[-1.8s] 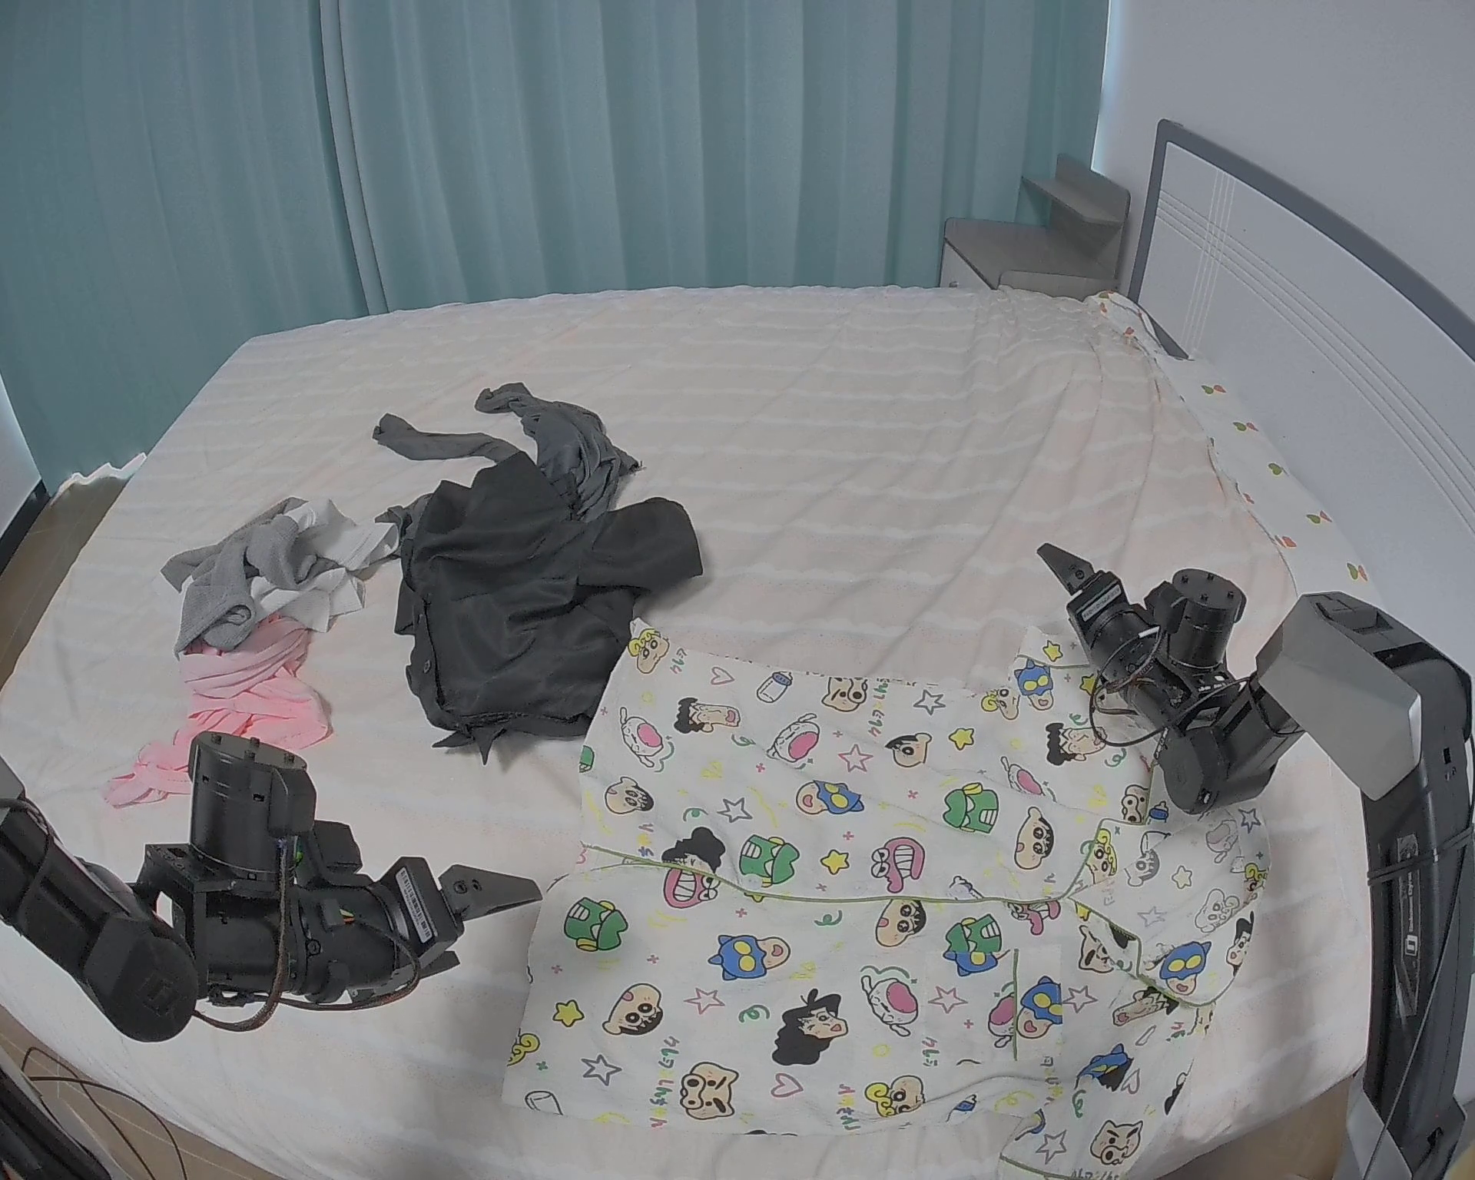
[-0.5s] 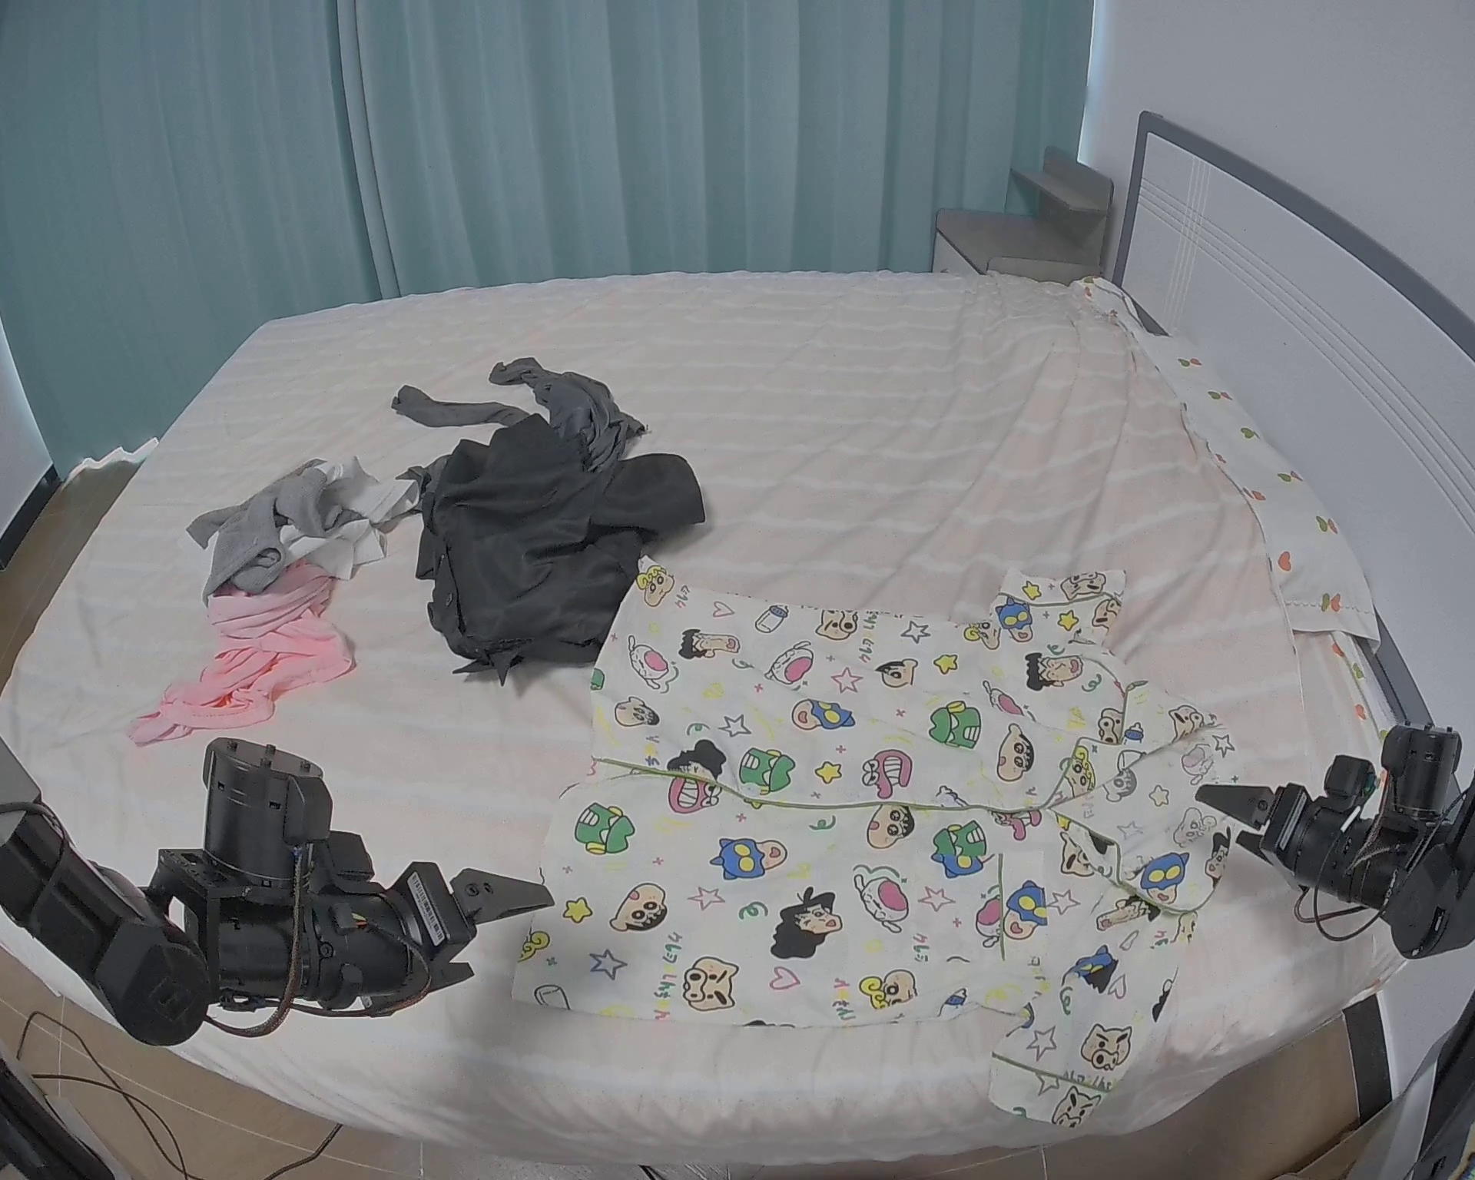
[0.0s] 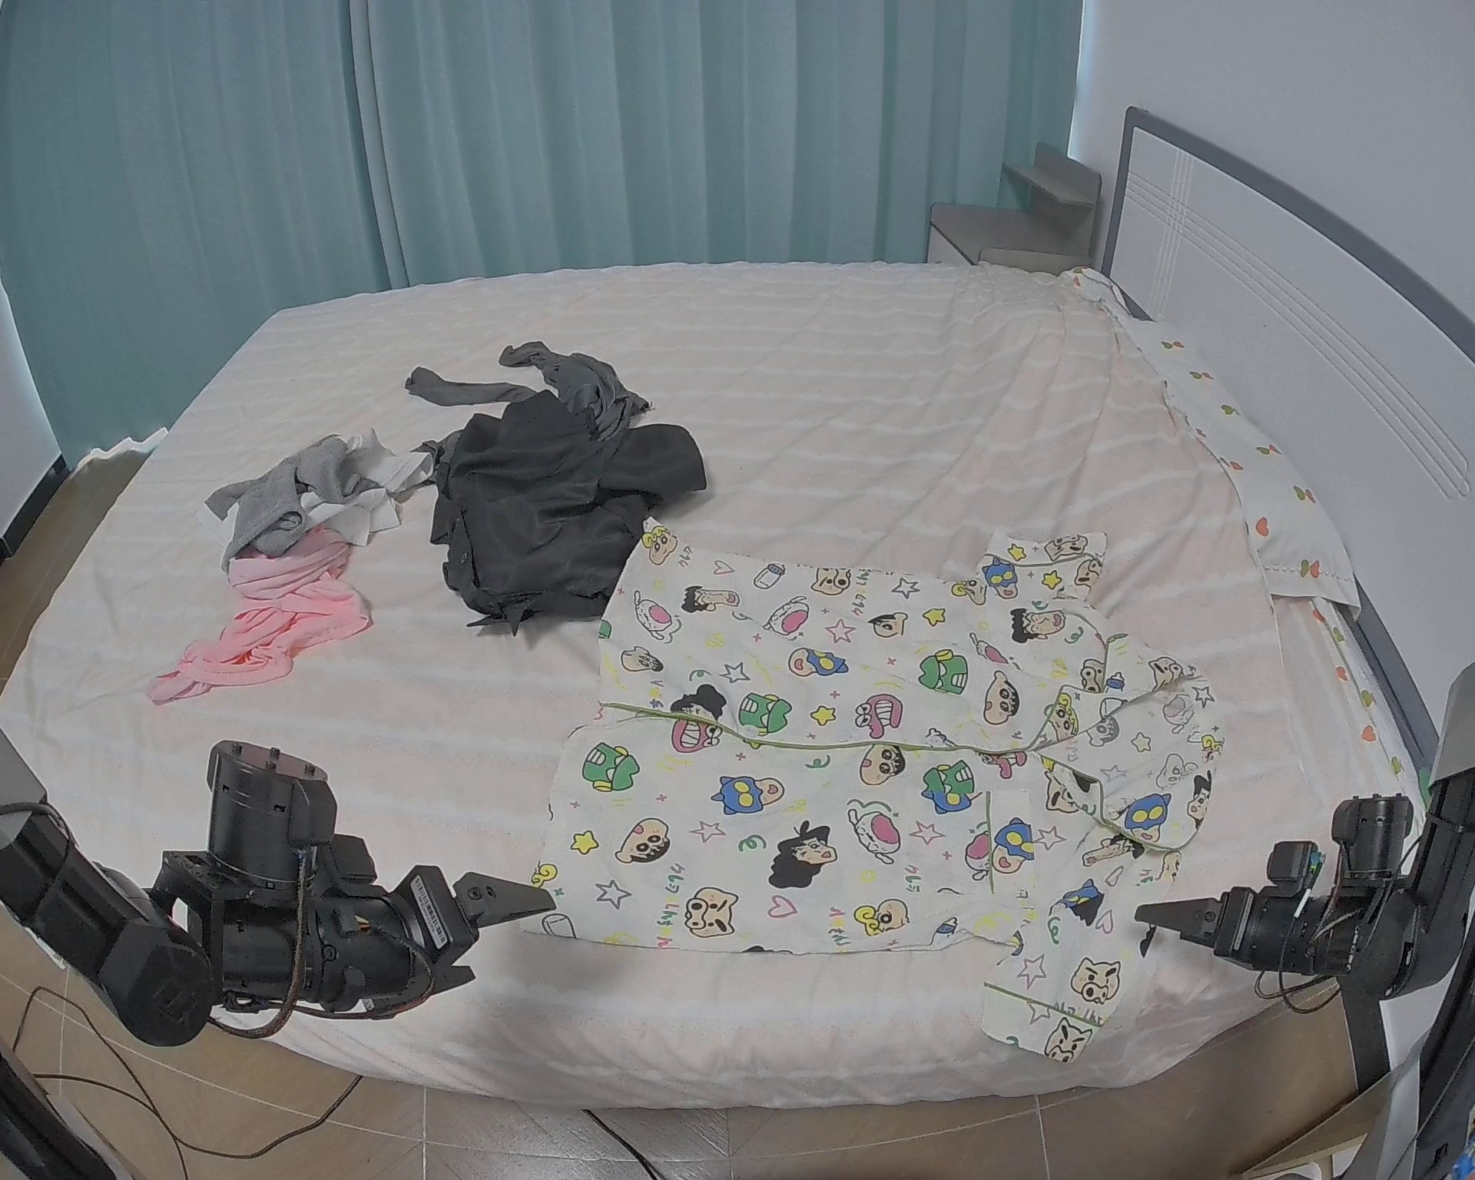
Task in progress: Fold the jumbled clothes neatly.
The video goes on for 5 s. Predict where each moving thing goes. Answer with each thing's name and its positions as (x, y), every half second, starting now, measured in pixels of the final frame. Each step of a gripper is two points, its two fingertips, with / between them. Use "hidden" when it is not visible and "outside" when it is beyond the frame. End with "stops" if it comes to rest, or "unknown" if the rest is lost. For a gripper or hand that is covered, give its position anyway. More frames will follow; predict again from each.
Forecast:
robot's left gripper: (470, 970)/(544, 901) (474, 972)/(550, 905) (474, 973)/(551, 907) (475, 972)/(551, 906) (473, 971)/(549, 905) (472, 969)/(547, 902) (472, 969)/(547, 902) (472, 970)/(548, 904) (471, 967)/(554, 905) (503, 961)/(598, 909) (532, 942)/(622, 892)
robot's right gripper: (1140, 903)/(1185, 922) (1093, 956)/(1145, 961) (1084, 979)/(1142, 982) (1099, 963)/(1155, 968) (1080, 979)/(1138, 977) (1041, 1023)/(1101, 1015) (1018, 1017)/(1088, 1009) (1042, 1021)/(1067, 1018) (1079, 1006)/(1083, 1006) (1090, 1000)/(1094, 1001) (1093, 991)/(1096, 991)

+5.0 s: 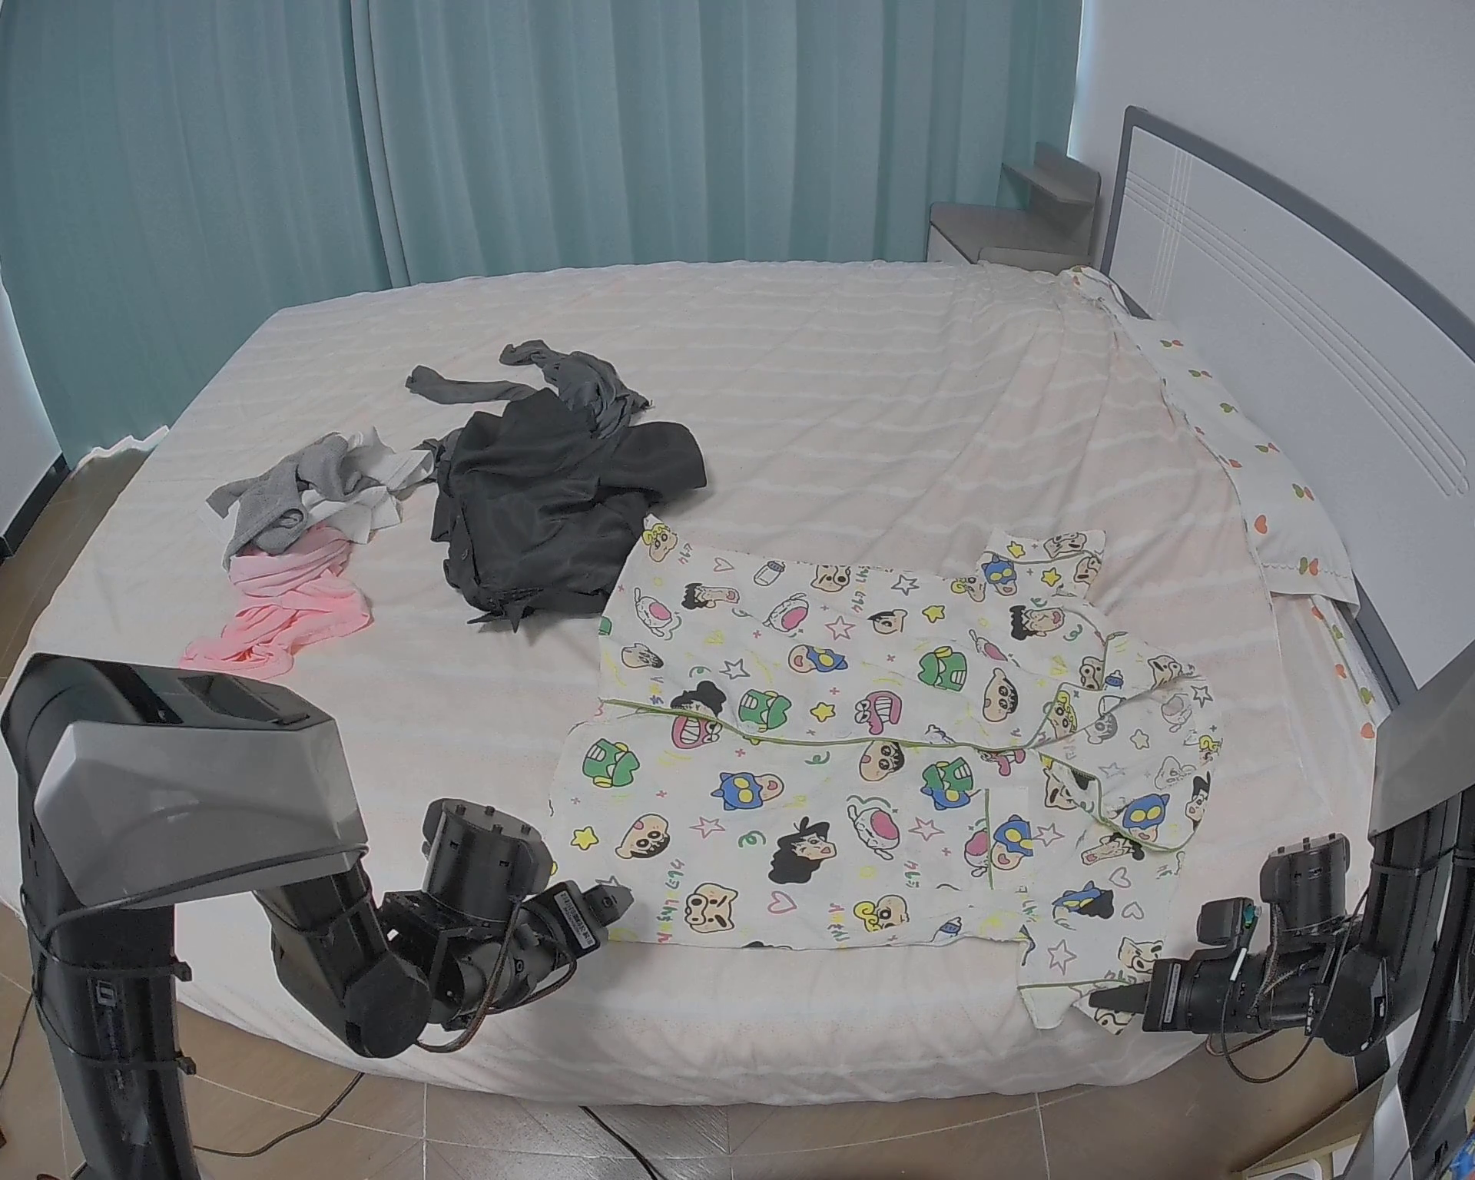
robot's left gripper: (532, 942)/(622, 892) (541, 912)/(621, 857) (570, 889)/(574, 886) (542, 890)/(546, 887) (535, 915)/(540, 913) (536, 917)/(541, 914) (530, 935)/(580, 906) (525, 916)/(618, 884) (540, 917)/(631, 893) (579, 916)/(583, 915) (564, 931)/(568, 930)
robot's right gripper: (1093, 991)/(1096, 991) (1093, 991)/(1096, 991) (1096, 986)/(1099, 986) (1116, 977)/(1119, 977) (1123, 1003)/(1126, 1003) (1128, 1019)/(1131, 1018) stops

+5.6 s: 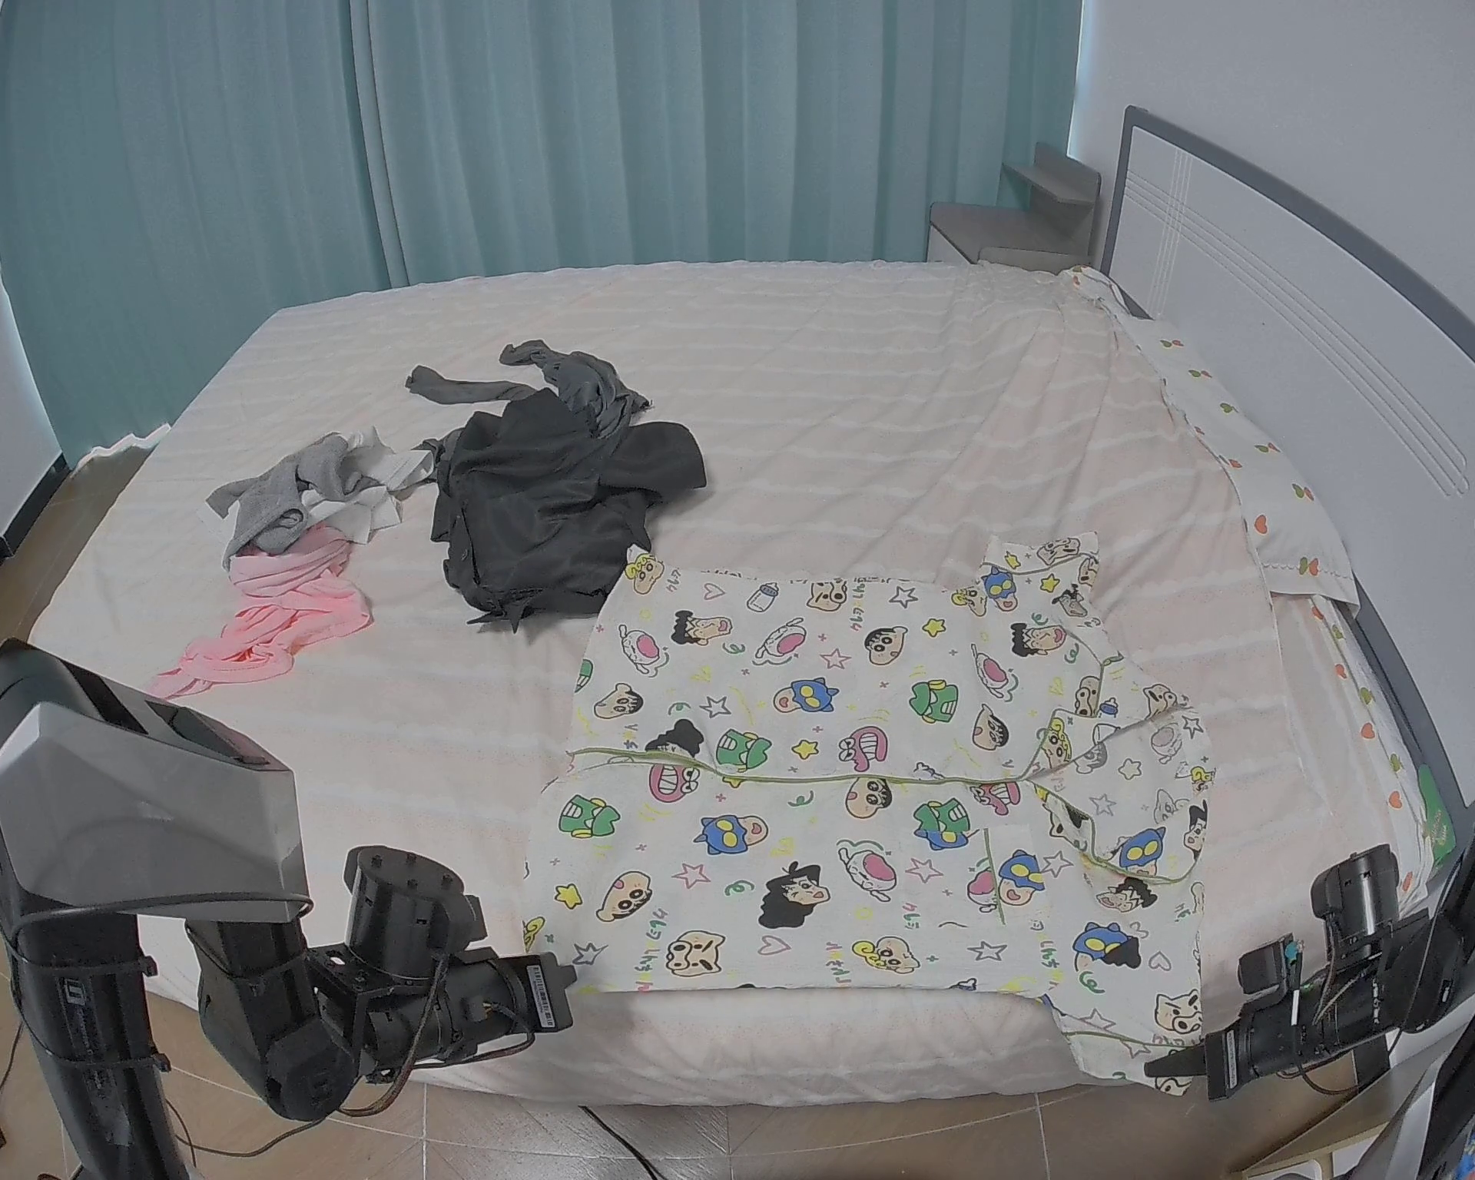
white cartoon-print pajama shirt: (869, 788) (862, 825) (865, 816) (871, 793) (871, 778) (871, 769) stops
robot's left gripper: (564, 969)/(570, 968) (559, 1035)/(564, 1035) (582, 977)/(587, 977) (605, 888)/(611, 887) (615, 839)/(620, 837) (611, 794)/(615, 792) (610, 794)/(614, 791) (583, 807)/(634, 767) (539, 801)/(613, 738) (512, 806)/(574, 722) (505, 831)/(562, 742)
robot's right gripper: (1148, 1062)/(1151, 1060) (1156, 1091)/(1159, 1089) (1160, 1025)/(1163, 1023) (1161, 896)/(1164, 895) (1155, 810)/(1158, 809) (1147, 812)/(1150, 813) (1147, 781)/(1150, 782) (1137, 776)/(1152, 779) (1136, 747)/(1189, 774) (1151, 723)/(1187, 782) (1105, 775)/(1148, 835)

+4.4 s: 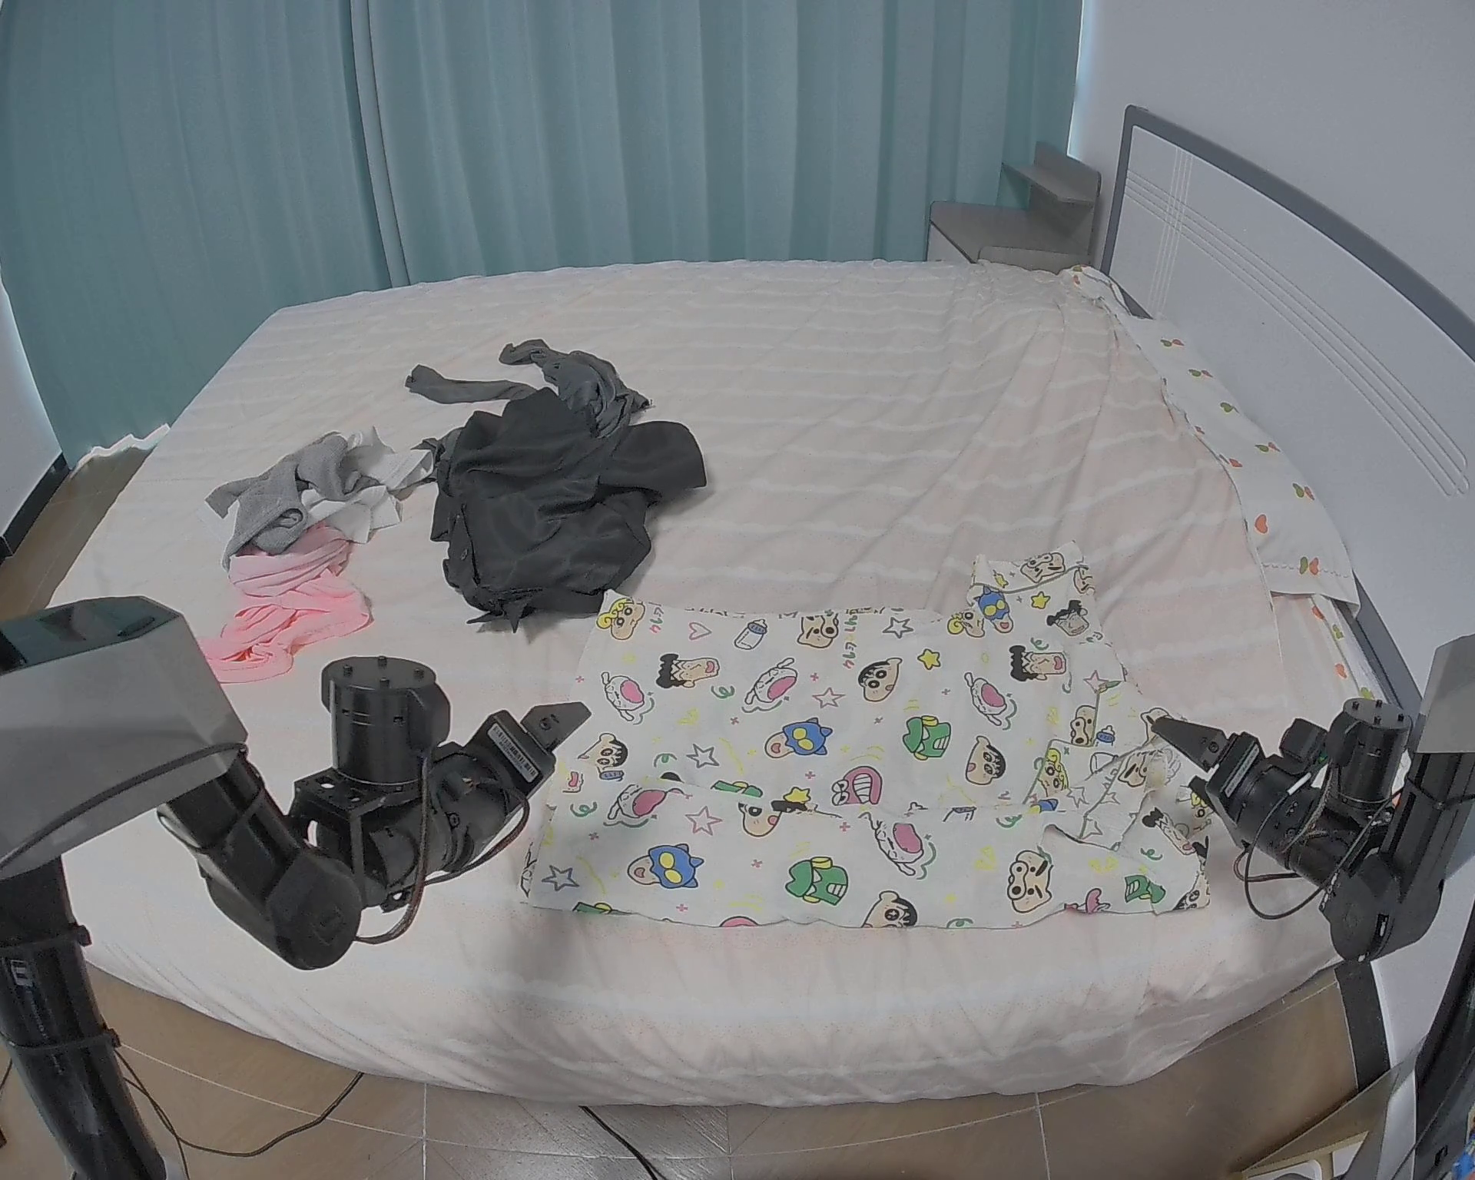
robot's left gripper: (509, 787)/(576, 709) (506, 829)/(563, 739) (506, 838)/(564, 750) (506, 839)/(565, 751) (506, 840)/(564, 752) (505, 841)/(563, 754) (505, 842)/(563, 755) (505, 844)/(564, 757) stops
robot's right gripper: (1160, 716)/(1195, 772) (1109, 773)/(1153, 832) (1085, 777)/(1127, 837) (1094, 807)/(1097, 812) (1106, 781)/(1108, 784) (1113, 778)/(1116, 781) (1103, 834)/(1106, 837) (1077, 867)/(1080, 870) (1031, 850)/(1098, 907) (1102, 835)/(1172, 876) (1147, 828)/(1197, 857)

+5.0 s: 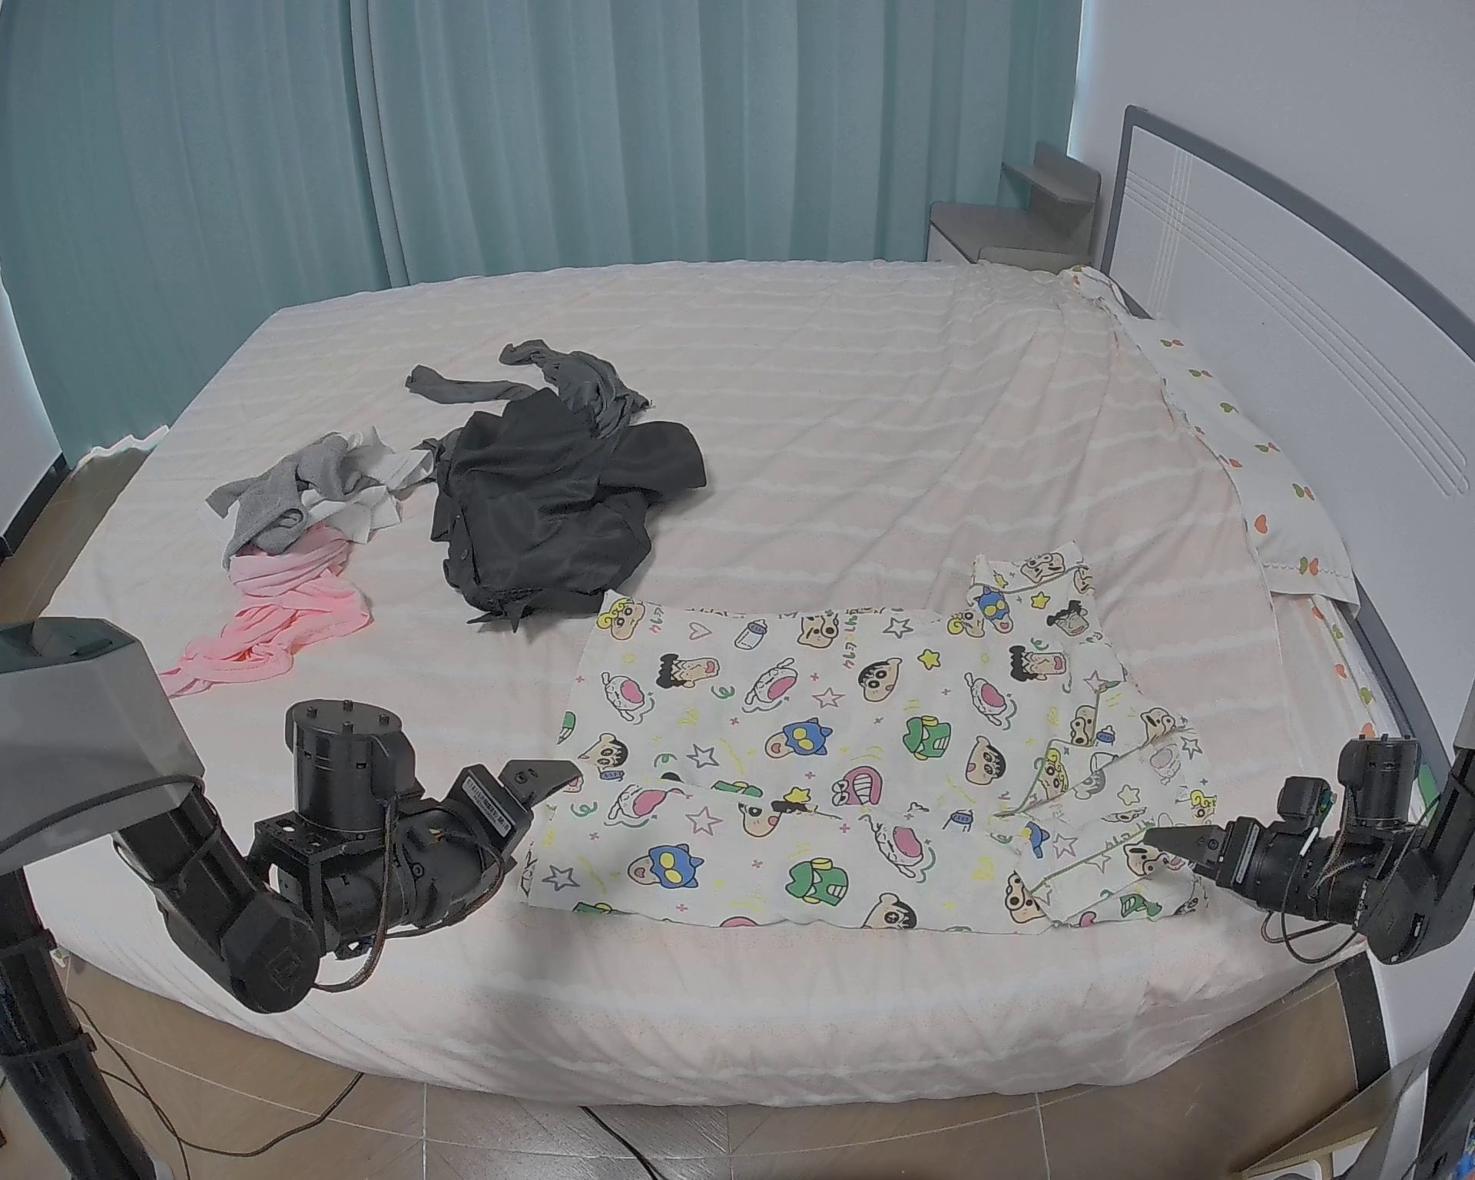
white cartoon-print pajama shirt: (871, 765) (871, 765) (871, 765) (872, 766) (873, 767) (873, 767) (873, 767) (873, 767) (873, 767) (875, 795) (879, 853)
robot's right gripper: (1147, 828)/(1197, 857) (1132, 825)/(1176, 851) (1130, 850)/(1147, 861) (1142, 855)/(1144, 857) (1139, 906)/(1142, 907) (1122, 901)/(1158, 922) (1164, 787)/(1214, 826) (1100, 786)/(1144, 836) (1090, 801)/(1132, 857) (1127, 744)/(1163, 806) (1131, 738)/(1167, 799)

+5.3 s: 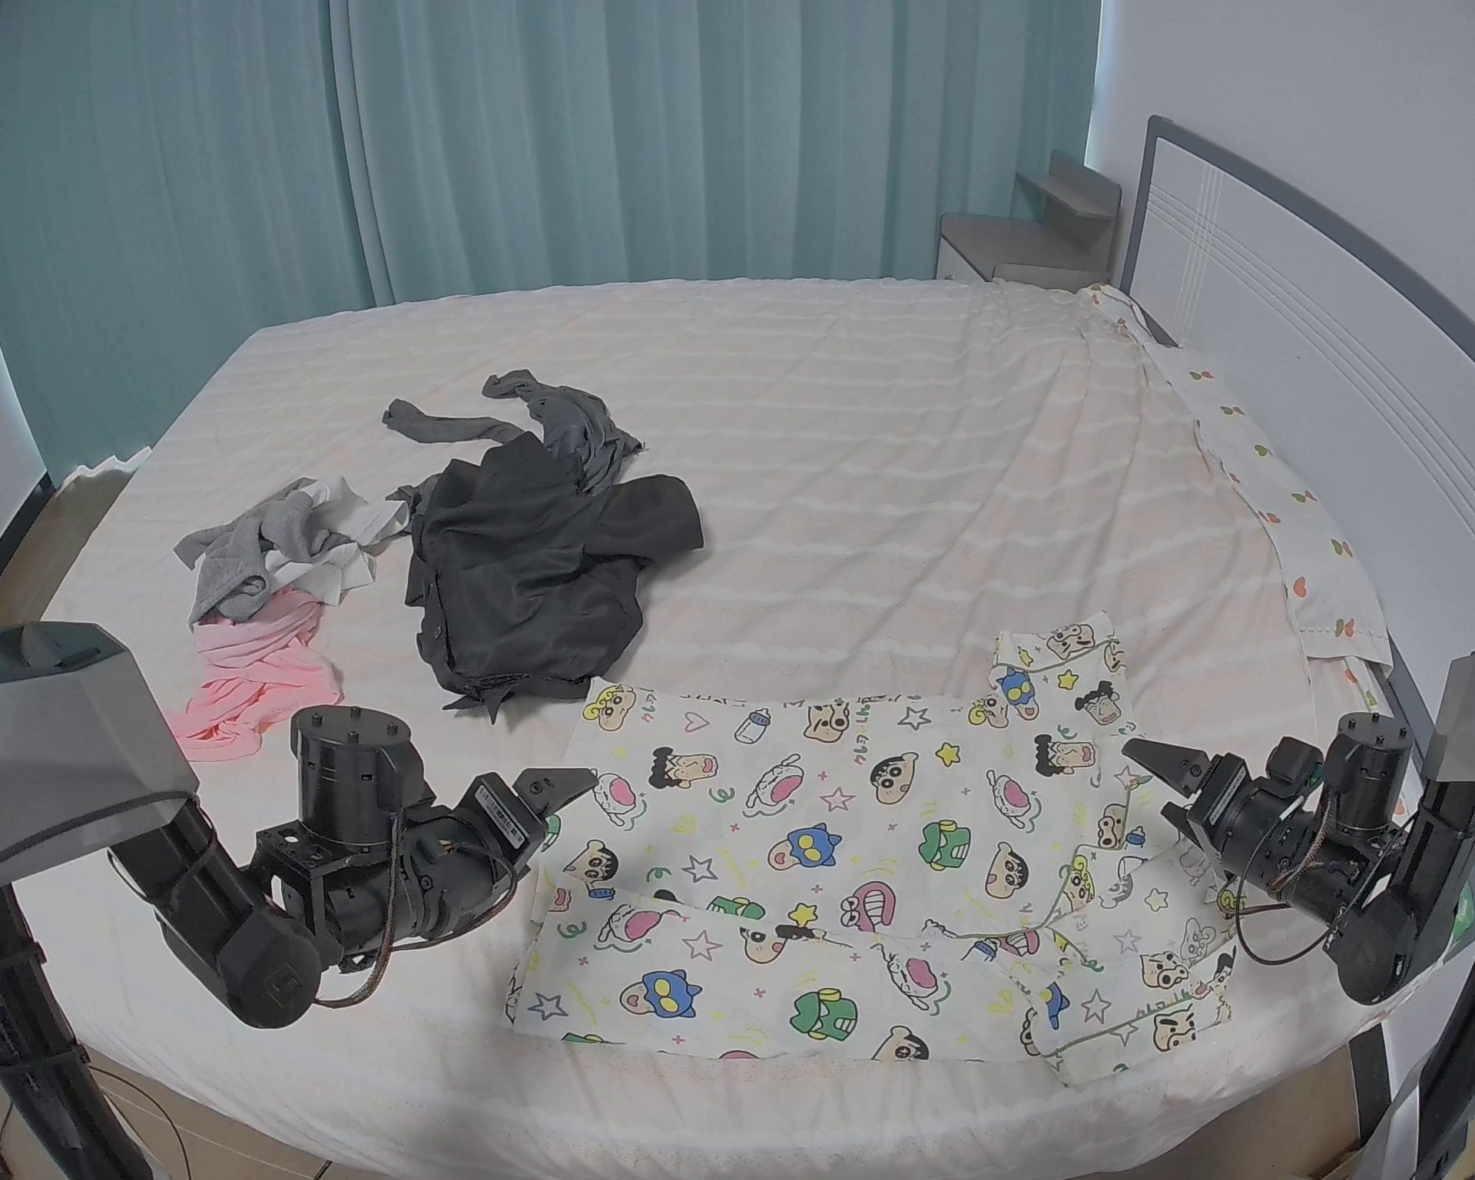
white cartoon-print pajama shirt: (880, 878) (827, 882) (803, 901) (802, 919) (804, 935) stops
robot's left gripper: (523, 861)/(586, 776) (525, 860)/(589, 777) (520, 835)/(581, 750) (488, 814)/(570, 760) (455, 782)/(548, 757) (480, 780)/(569, 775) (471, 771)/(560, 772) (508, 766)/(548, 763) (519, 751)/(523, 750) (513, 742)/(516, 742) (522, 729)/(526, 729)
robot's right gripper: (1131, 737)/(1167, 799) (1131, 738)/(1167, 799) (1130, 741)/(1167, 801) (1127, 748)/(1166, 806) (1115, 771)/(1156, 826) (1109, 780)/(1152, 833) (1108, 782)/(1150, 835) (1107, 784)/(1153, 832) (1085, 764)/(1137, 813) (1034, 672)/(1095, 712) (1019, 685)/(1082, 720)

